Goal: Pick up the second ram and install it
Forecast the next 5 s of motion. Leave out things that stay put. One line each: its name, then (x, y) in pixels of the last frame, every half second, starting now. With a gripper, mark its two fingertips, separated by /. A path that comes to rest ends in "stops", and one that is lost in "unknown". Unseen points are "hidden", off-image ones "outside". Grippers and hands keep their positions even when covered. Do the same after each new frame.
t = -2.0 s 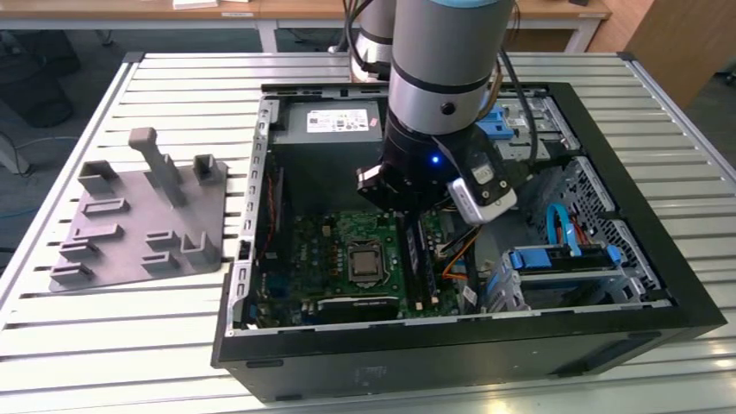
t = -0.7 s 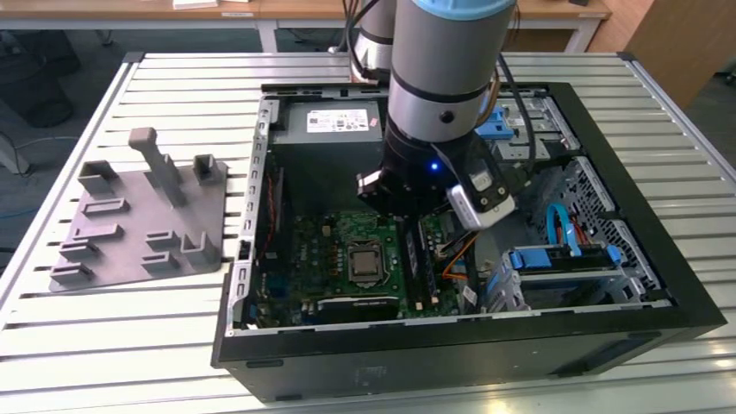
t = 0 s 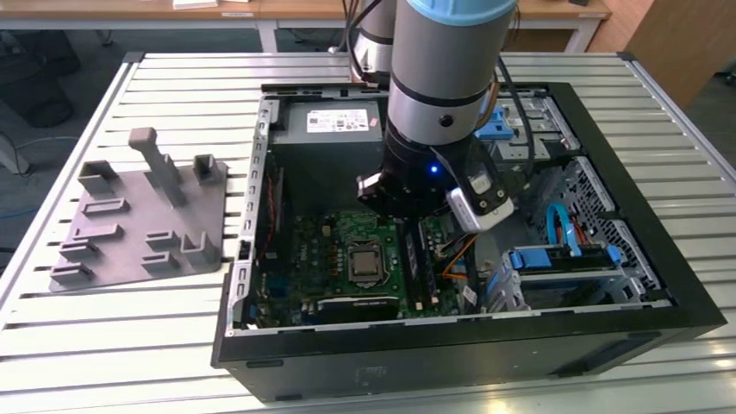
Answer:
gripper: (410, 232)/(407, 232) (410, 233)/(407, 233) (410, 234)/(407, 234) (410, 236)/(407, 236) (410, 237)/(406, 237) (409, 238)/(406, 239) (409, 240)/(406, 240) (409, 241)/(406, 242) (409, 243)/(406, 243) stops

